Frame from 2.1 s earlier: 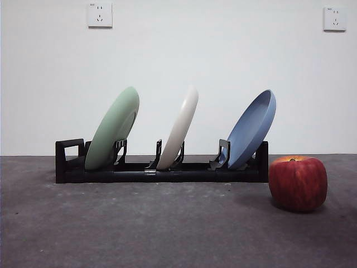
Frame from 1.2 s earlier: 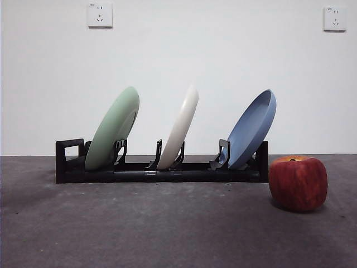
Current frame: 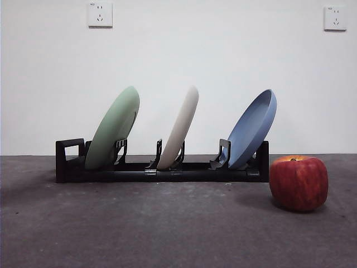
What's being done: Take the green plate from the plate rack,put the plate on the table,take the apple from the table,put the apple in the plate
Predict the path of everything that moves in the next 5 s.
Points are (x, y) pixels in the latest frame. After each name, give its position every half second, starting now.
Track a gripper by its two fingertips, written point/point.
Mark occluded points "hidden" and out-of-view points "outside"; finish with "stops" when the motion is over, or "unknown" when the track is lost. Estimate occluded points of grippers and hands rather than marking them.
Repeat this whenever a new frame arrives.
green plate: (112, 128) (112, 128) (112, 128) (112, 128) (113, 123) (124, 98) hidden (75, 32) (107, 138) (112, 190) (116, 197)
left gripper: outside outside (102, 54)/(127, 44) (112, 93)/(135, 89) (123, 90)/(139, 95) (134, 68)/(146, 76) outside (103, 0)/(116, 8) (138, 115)/(155, 129) (143, 189)/(156, 205) (152, 180)/(172, 194)
right gripper: outside (324, 2)/(328, 4) (327, 5)/(331, 7) (329, 6)/(333, 7) (333, 6)/(337, 8) (333, 6)/(337, 8) (334, 7)/(338, 9) (335, 7)/(339, 9) (342, 10)/(347, 13) (345, 12)/(350, 14) (346, 12)/(351, 14)

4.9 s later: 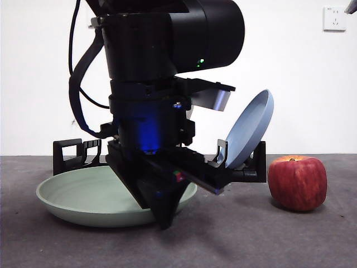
red apple: (298, 184) (298, 184) (298, 184) (298, 184) (298, 184) (275, 149) (153, 51) (121, 133) (121, 178) stops
left gripper: (146, 210)/(165, 229) (175, 64)/(196, 62) outside outside outside outside outside outside outside outside outside
right gripper: (345, 12)/(350, 14) (351, 13)/(355, 15) outside (299, 95)/(356, 112) (261, 173)/(322, 168) (251, 145)/(301, 140) (131, 37)/(179, 54) (97, 125)/(146, 129) (97, 175)/(148, 169) (97, 176)/(149, 169) (95, 154)/(156, 154)

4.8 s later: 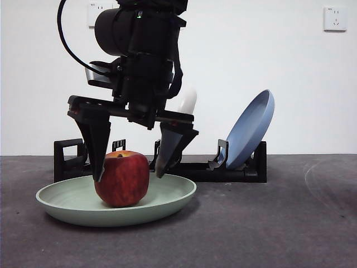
right gripper: (98, 181)/(159, 177) (90, 107)/(152, 116) outside outside outside outside outside outside outside outside outside

